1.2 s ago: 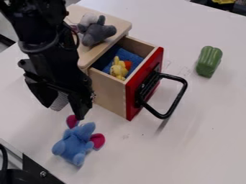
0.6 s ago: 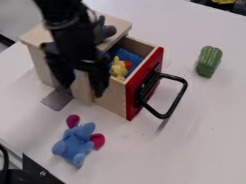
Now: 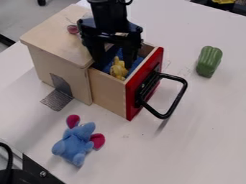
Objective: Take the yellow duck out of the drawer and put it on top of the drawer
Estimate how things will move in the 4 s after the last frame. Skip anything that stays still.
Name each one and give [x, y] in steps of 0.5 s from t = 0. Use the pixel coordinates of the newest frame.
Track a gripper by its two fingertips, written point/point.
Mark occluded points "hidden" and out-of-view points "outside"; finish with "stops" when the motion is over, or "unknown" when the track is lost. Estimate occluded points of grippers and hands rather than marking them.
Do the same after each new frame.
yellow plush duck: [120, 68] [120, 69] [119, 71] [119, 73] [118, 75] [91, 45] [63, 16] [51, 11] [51, 22]
black robot gripper: [100, 65]/[128, 69] [103, 66]/[129, 70] [106, 70]/[125, 73] [109, 73]/[122, 77] [112, 76]/[119, 81] [84, 48]/[91, 53] [55, 20]/[62, 25] [42, 15]/[50, 20] [39, 26]/[48, 31]

